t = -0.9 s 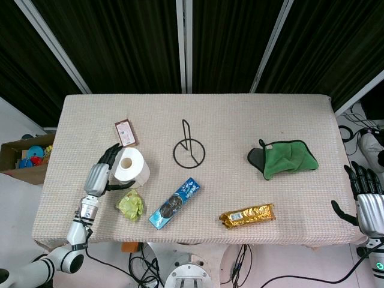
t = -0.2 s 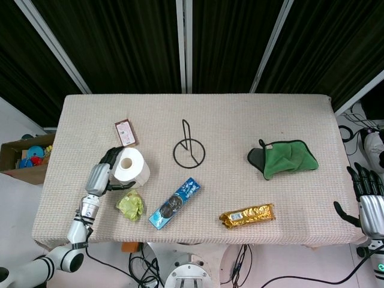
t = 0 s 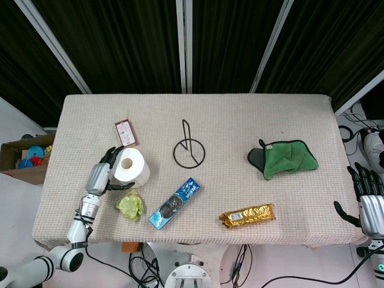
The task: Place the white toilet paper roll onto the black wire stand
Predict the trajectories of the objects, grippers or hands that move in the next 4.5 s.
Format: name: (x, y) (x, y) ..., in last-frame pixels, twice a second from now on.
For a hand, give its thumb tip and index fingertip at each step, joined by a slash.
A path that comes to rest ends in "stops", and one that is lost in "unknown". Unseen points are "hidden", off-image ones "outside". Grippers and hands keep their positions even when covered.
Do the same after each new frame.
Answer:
white toilet paper roll: (131, 168) (129, 161) (120, 128) (158, 120) (180, 116) (184, 120) (184, 131) (190, 144) stops
left robot hand: (134, 183)/(125, 146) (130, 177)/(119, 139) (123, 151)/(103, 101) (159, 142)/(145, 89) (180, 137)/(172, 85) (185, 139)/(181, 90) (185, 148)/(183, 103) (184, 148)/(184, 106) (157, 154)/(157, 109) (77, 214)/(64, 172)
right robot hand: (335, 202)/(348, 167) (335, 202)/(349, 167) (334, 201)/(348, 166) (336, 201)/(350, 167) (337, 201)/(352, 167) (337, 200)/(351, 166) (338, 201)/(352, 167) (339, 201)/(353, 167) (337, 200)/(351, 166) (331, 203)/(340, 169)

